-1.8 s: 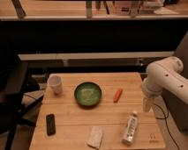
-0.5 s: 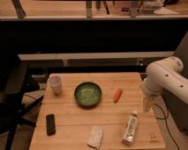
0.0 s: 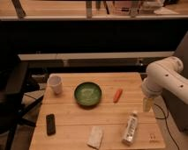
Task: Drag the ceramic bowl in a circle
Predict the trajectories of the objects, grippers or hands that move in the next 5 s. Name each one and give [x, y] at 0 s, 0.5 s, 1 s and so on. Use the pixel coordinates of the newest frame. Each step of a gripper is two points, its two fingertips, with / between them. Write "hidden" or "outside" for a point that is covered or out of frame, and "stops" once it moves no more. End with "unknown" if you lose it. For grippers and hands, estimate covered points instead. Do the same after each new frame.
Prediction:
robot's right gripper: [145, 108]/[140, 87] [139, 106]/[132, 86] [135, 105]/[127, 85] [128, 104]/[118, 85] [123, 103]/[112, 86] [120, 102]/[107, 86] [117, 102]/[104, 88] [115, 103]/[101, 90] [113, 105]/[99, 92] [111, 106]/[97, 94] [111, 106]/[97, 95]

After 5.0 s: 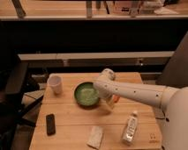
robot's right gripper: [111, 106]/[97, 95] [111, 107]/[96, 95] [110, 107]/[96, 96] [110, 107]/[96, 96] [110, 107]/[95, 96] [110, 107]/[95, 96] [110, 107]/[95, 97] [110, 107]/[95, 97] [109, 106]/[94, 97] [109, 106]/[94, 97] [106, 104]/[97, 99]

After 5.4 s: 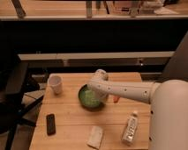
robot's right gripper: [103, 102]/[101, 101] [104, 101]/[103, 100] [105, 100]/[104, 100] [105, 100]/[104, 99] [105, 99]/[104, 99] [105, 99]/[103, 99] [105, 99]/[104, 99] stops

